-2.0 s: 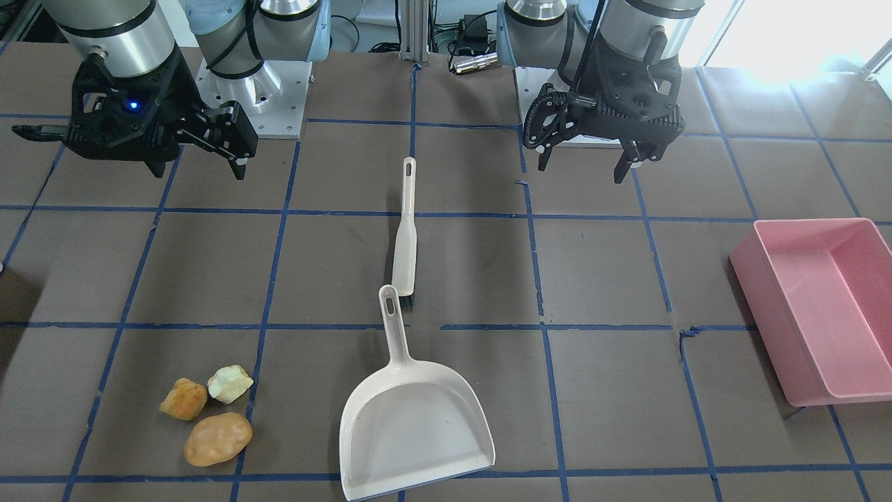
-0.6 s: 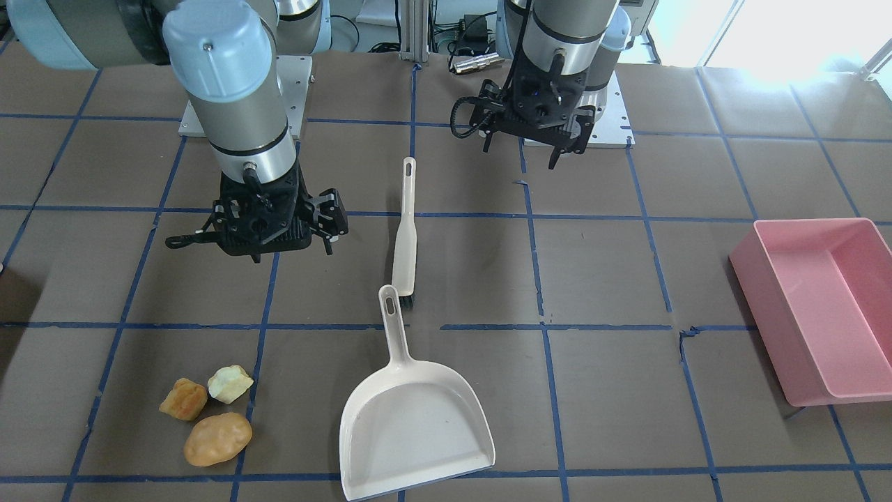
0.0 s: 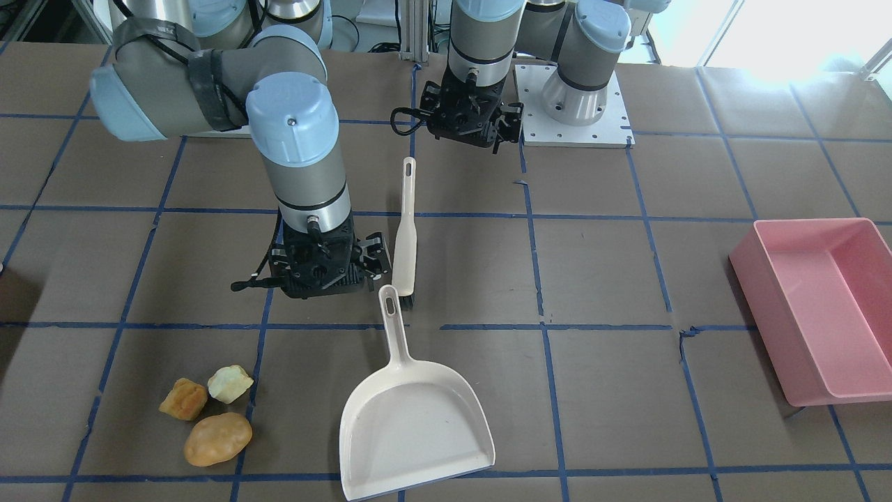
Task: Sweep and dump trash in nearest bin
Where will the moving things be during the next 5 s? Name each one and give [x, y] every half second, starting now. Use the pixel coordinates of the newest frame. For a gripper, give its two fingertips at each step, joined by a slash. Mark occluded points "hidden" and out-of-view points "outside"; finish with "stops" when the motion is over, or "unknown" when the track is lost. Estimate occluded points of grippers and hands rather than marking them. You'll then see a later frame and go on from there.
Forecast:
white hand brush with black bristles: [406, 237] [406, 237] [406, 237] [406, 237] [405, 236] [404, 235] [404, 233] [408, 227] [431, 224] [494, 226] [558, 229]
robot's left gripper: [492, 149]/[440, 137] [464, 150]/[416, 141] [446, 164]/[400, 159] [432, 180]/[387, 176] [431, 183]/[389, 178] [425, 184]/[396, 180] [417, 184]/[404, 182] [417, 179]/[404, 178] [434, 162]/[421, 161] [472, 150]/[457, 150] [547, 137]/[529, 137]
robot's right gripper: [369, 285]/[309, 292] [400, 299]/[345, 305] [401, 304]/[346, 311] [401, 305]/[346, 312] [401, 305]/[346, 312] [401, 305]/[346, 312] [400, 305]/[346, 312] [400, 306]/[345, 313] [398, 306]/[343, 314] [398, 305]/[343, 314] [404, 303]/[351, 314]

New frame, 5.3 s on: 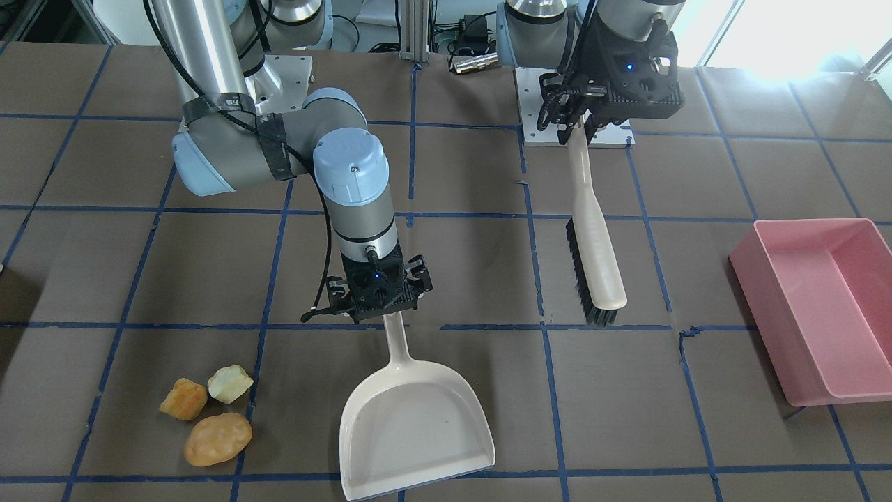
white dustpan: [414, 410] [414, 410] [414, 410] [414, 410] [411, 410] [401, 412] [358, 415] [292, 418] [214, 402] [135, 384] [59, 367]
robot's right gripper: [412, 304]/[360, 317] [422, 303]/[373, 316] [411, 306]/[377, 314] [408, 308]/[380, 315] [404, 310]/[382, 316] [397, 311]/[379, 315] [354, 308]/[333, 314] [269, 307]/[245, 315] [146, 298]/[121, 311] [24, 288]/outside outside

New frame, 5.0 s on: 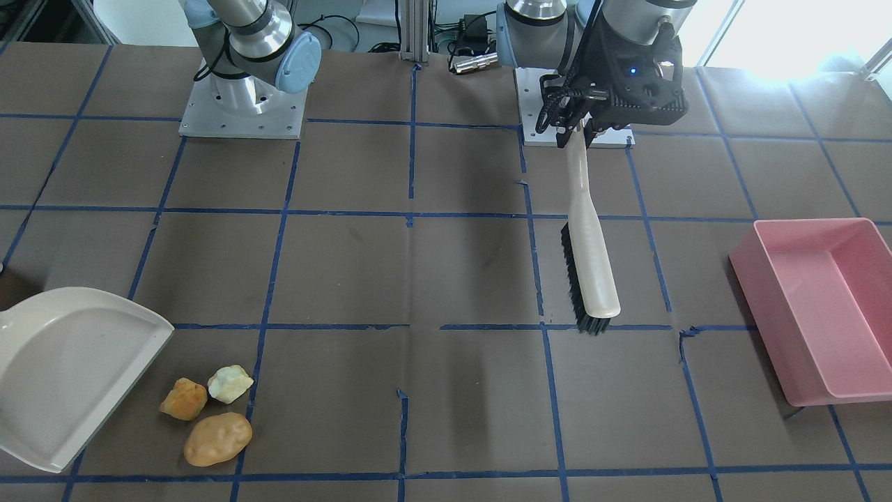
white dustpan: [59, 367] [63, 373] [74, 382] [97, 393] [105, 393] [111, 393] [115, 393] stops
white hand brush with black bristles: [587, 236] [581, 234] [550, 242] [459, 272] [369, 303] [307, 321] [279, 324] [255, 329] [247, 333] stops
robot's left gripper: [578, 145]/[560, 144] [578, 145]/[560, 144] [563, 144]/[544, 142] [470, 186]/[452, 184] [367, 224]/[350, 224] [298, 238]/[282, 241] [267, 251]/[251, 255] [239, 262]/[223, 266] [244, 251]/[228, 255] [251, 251]/[236, 255] [246, 260]/[231, 264]
robot's right gripper: outside outside outside outside outside outside stops

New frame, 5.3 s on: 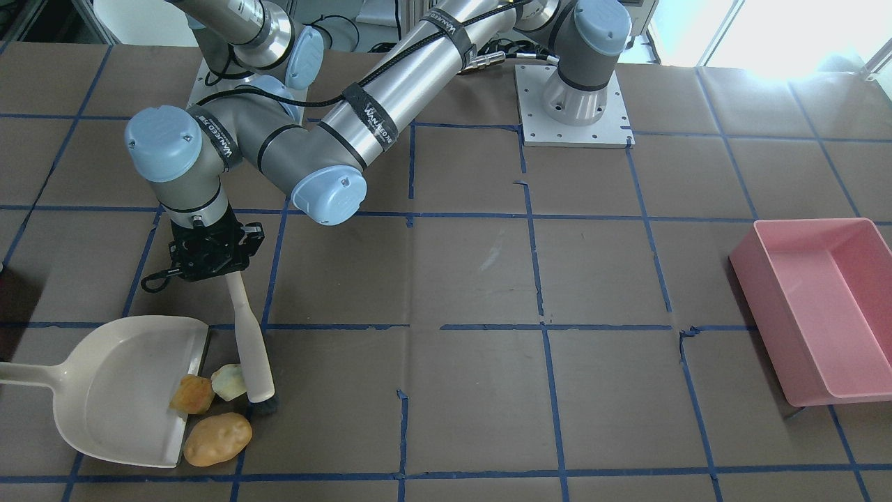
white dustpan: [118, 389] [118, 390] [117, 392] [117, 393] [117, 394] [117, 396] [115, 405] [113, 412] stops
white hand brush with black bristles: [248, 339] [238, 347] [227, 356] [201, 350] [179, 341] [172, 338] [210, 357] [240, 396] [249, 437] [235, 432] [204, 409]
small orange-crusted food chunk: [192, 395] [180, 394] [168, 393] [141, 391] [118, 386] [105, 384] [106, 395] [108, 407] [109, 415] stops
pale yellow food chunk: [230, 382] [218, 386] [205, 391] [171, 380] [144, 370] [131, 366] [137, 381] [142, 394] [144, 402] [143, 402] [138, 394]
brown oval potato: [217, 439] [209, 447] [201, 454] [193, 460] [189, 462] [188, 462] [187, 462] [187, 463] [187, 463] [181, 459] [147, 439]
robot's left gripper: [241, 267]/[225, 271] [238, 271]/[222, 275] [230, 282]/[214, 284] [222, 282]/[207, 282] [214, 268]/[200, 266] [219, 266]/[205, 262] [242, 265]/[227, 263] [278, 318]/[261, 319] [277, 359]/[261, 359] [274, 356]/[260, 354] [257, 342]/[245, 336]

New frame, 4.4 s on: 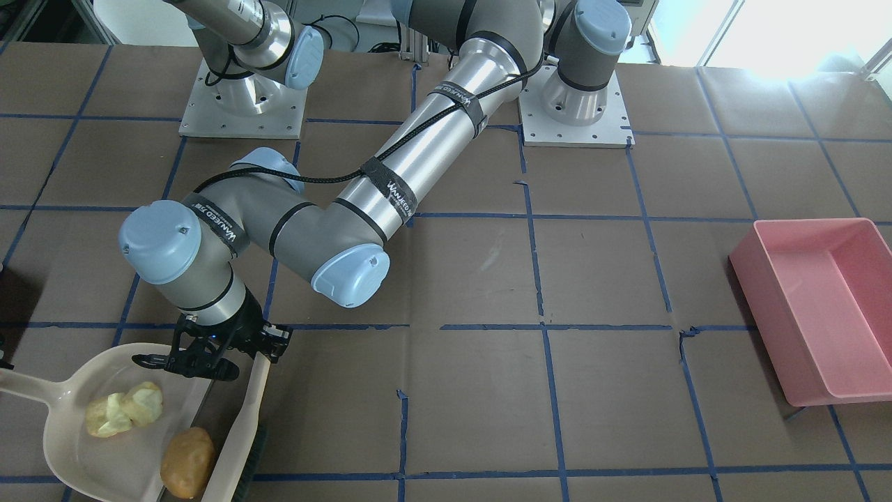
white dustpan: [111, 417] [111, 417] [111, 417] [111, 418] [111, 419] [100, 419] [74, 417] [42, 369] [8, 307] hidden hidden
white hand brush with black bristles: [241, 436] [209, 413] [184, 396] [223, 377] [287, 357] [348, 319] [405, 261] [416, 245] stops
small orange-crusted food chunk: [109, 416] [105, 414] [95, 405] [94, 404] [96, 407] [84, 406] [55, 399] hidden hidden hidden hidden
pale yellow food chunk: [144, 403] [139, 396] [135, 380] [135, 377] [136, 379] [127, 377] [105, 370] hidden hidden hidden hidden
brown oval potato: [187, 463] [152, 442] [130, 426] [129, 423] [136, 425] [125, 426] [92, 423] hidden hidden hidden hidden
robot's left gripper: [276, 358]/[261, 356] [260, 344]/[247, 339] [246, 333]/[235, 326] [256, 326]/[245, 318] [316, 301]/[304, 295] [392, 249]/[378, 247] [432, 187]/[418, 187] [425, 180]/[411, 180] [422, 186]/[408, 186] stops
robot's right gripper: [11, 368]/outside [11, 368]/outside [11, 368]/outside [11, 368]/outside [12, 368]/outside [13, 371]/outside outside outside outside outside outside

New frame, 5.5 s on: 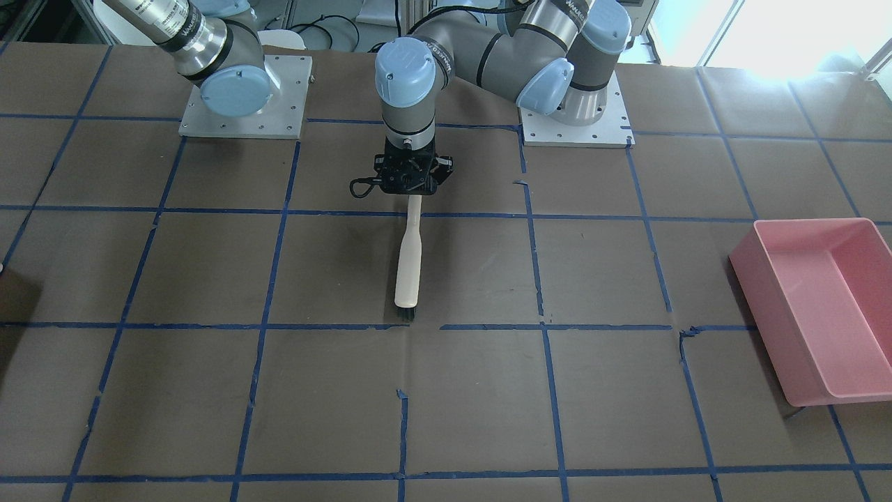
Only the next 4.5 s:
white dustpan: hidden hidden hidden hidden hidden hidden hidden [8, 305] [44, 342] [102, 403]
robot's left gripper: [425, 191]/[408, 191] [427, 192]/[403, 191] [430, 193]/[393, 192] [471, 197]/[419, 190] [534, 199]/[469, 186] [579, 179]/[512, 167] [598, 173]/[530, 162] [611, 170]/[542, 160] [624, 167]/[555, 160] [620, 168]/[552, 158]
robot's right gripper: outside outside outside outside outside outside outside outside outside [32, 290]/[2, 303]

